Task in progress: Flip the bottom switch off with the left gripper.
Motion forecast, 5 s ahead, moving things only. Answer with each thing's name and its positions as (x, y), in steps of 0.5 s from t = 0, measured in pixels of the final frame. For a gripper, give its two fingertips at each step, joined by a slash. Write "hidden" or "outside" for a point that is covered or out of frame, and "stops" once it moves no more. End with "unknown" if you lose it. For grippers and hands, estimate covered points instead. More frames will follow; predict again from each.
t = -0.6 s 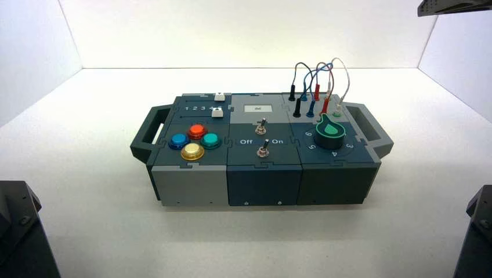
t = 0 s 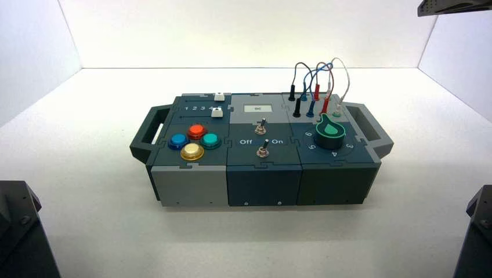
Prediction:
robot's left gripper: outside (137, 1)/(137, 1) (219, 17)/(219, 17) (226, 29)/(226, 29) (244, 52)/(244, 52) (265, 83)/(265, 83) (275, 126)/(275, 126) (293, 129)/(293, 129) (284, 148)/(284, 148) (284, 151)/(284, 151) (296, 145)/(296, 145)
robot's right gripper: outside (407, 44)/(408, 44) (389, 66)/(391, 67) (383, 109)/(384, 110) (365, 124)/(366, 124) (358, 124)/(359, 124) stops

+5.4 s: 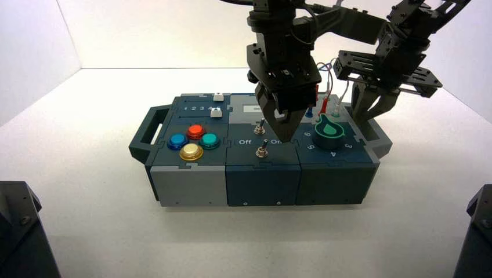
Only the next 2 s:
robot's left gripper: (289, 138)/(289, 138) (279, 145)/(279, 145) (276, 148)/(276, 148) (267, 144)/(267, 144) (292, 103)/(292, 103)

